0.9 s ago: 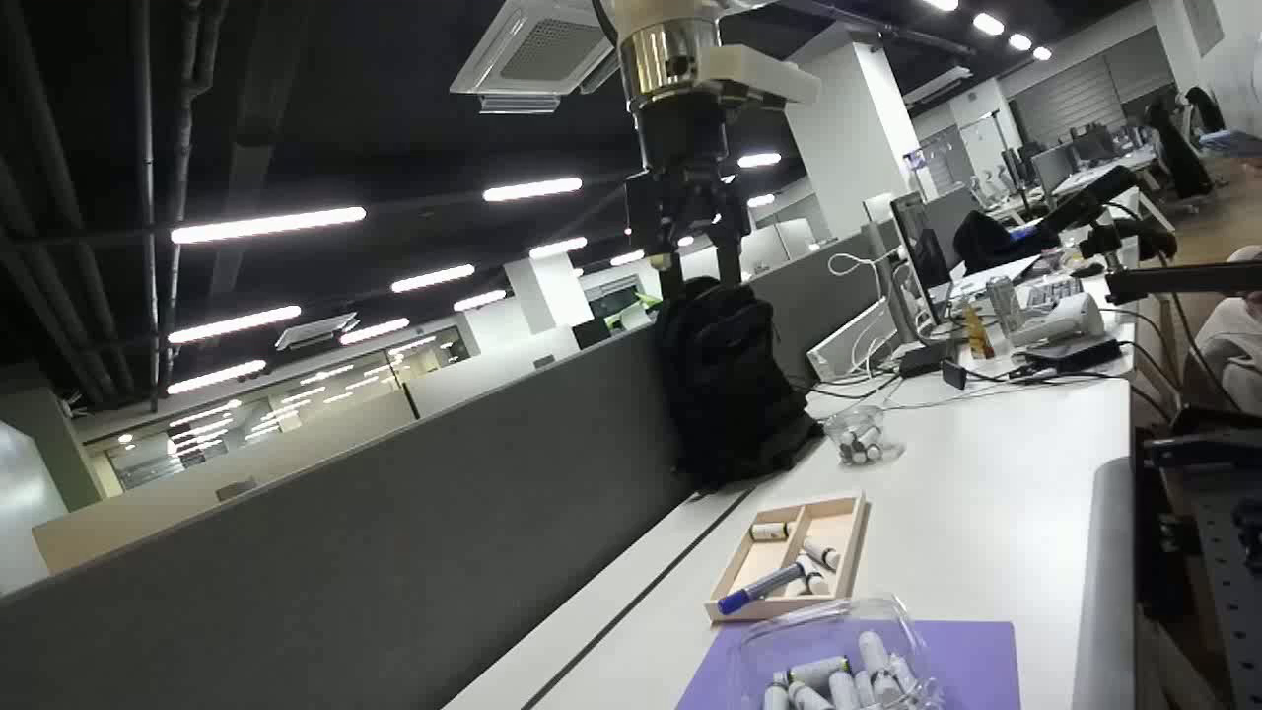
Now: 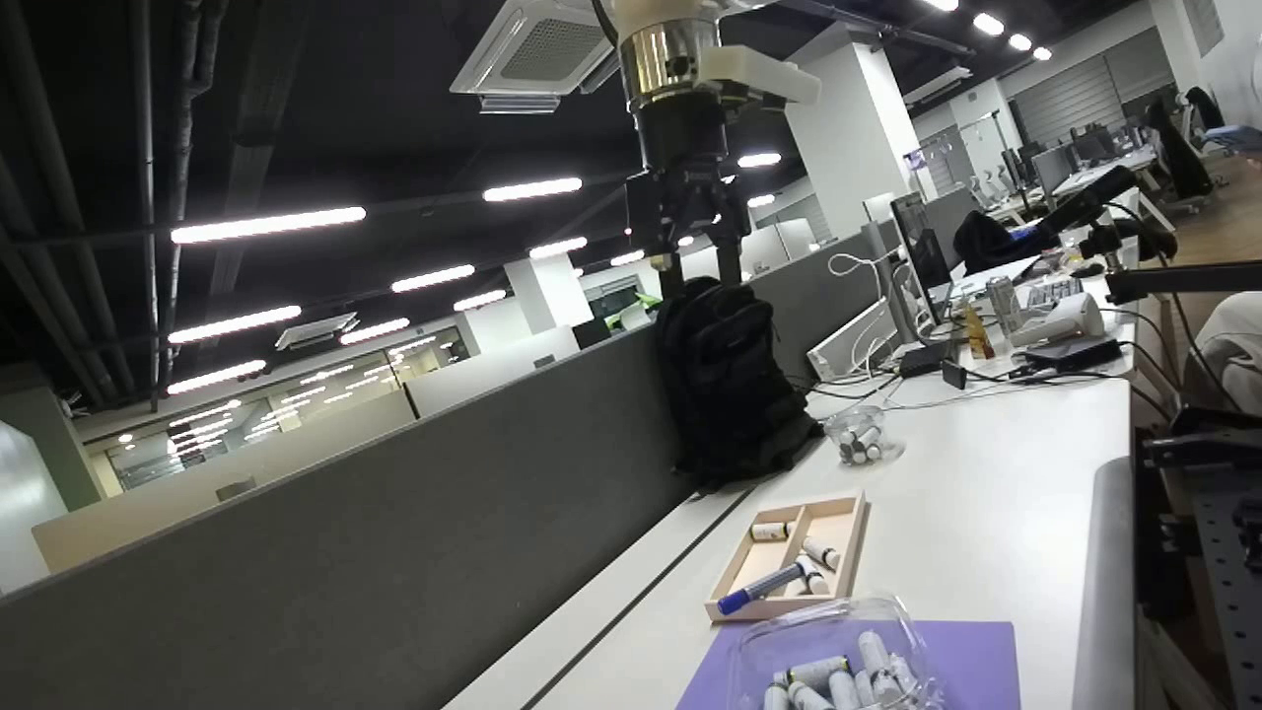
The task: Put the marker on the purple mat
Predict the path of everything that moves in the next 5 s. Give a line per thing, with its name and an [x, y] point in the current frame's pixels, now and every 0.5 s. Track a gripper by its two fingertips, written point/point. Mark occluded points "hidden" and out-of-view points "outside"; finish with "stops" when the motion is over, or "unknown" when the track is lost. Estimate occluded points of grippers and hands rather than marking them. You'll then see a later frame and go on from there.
gripper: [727, 284]/[675, 296] [719, 299]/[668, 314] [719, 392]/[688, 415] [713, 455]/[702, 470] [708, 453]/[705, 474] [727, 480]/[739, 511] [759, 527]/[773, 560] [765, 540]/[779, 575] [756, 558]/[767, 595] [750, 590]/[756, 612] [743, 596]/[745, 605]

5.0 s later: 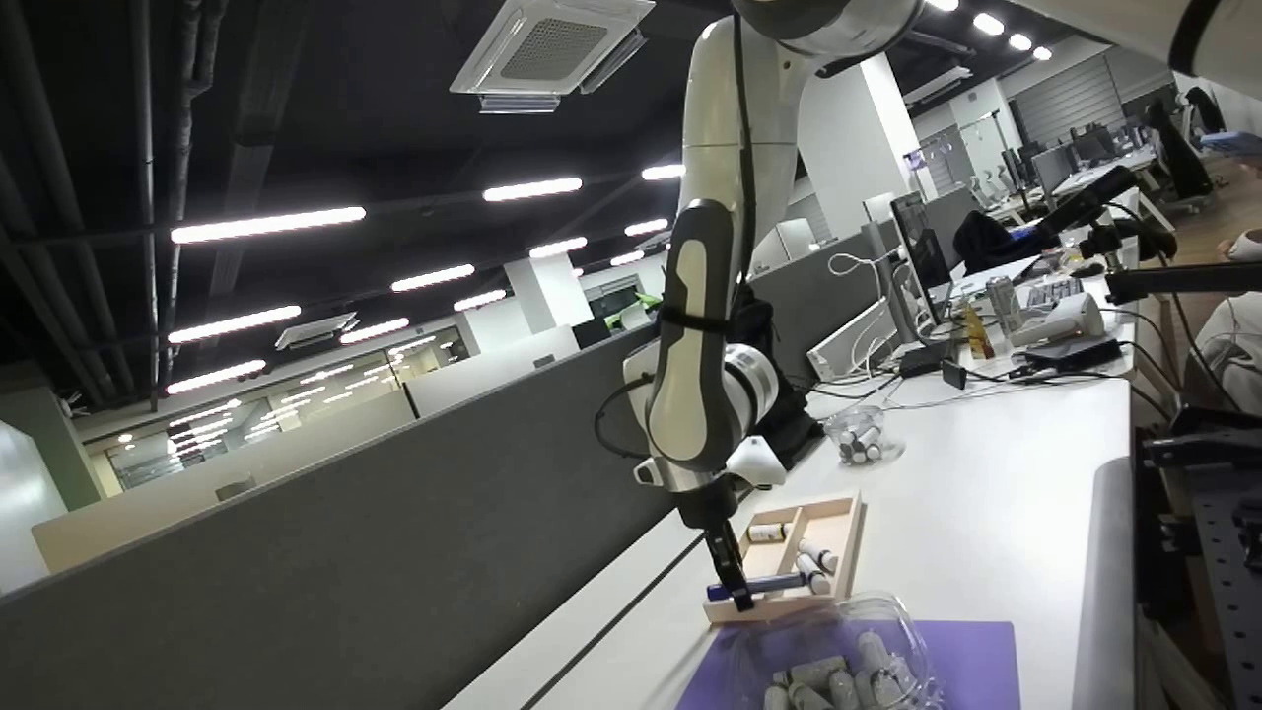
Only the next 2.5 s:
blue-capped marker: [757, 586] [733, 563] [728, 595] [732, 632] [744, 648] [751, 655]
gripper: [743, 596]/[745, 605] [717, 566]/[719, 575] [712, 603]/[713, 612] [714, 646]/[714, 656] [723, 651]/[724, 667] [710, 615]/[707, 650]

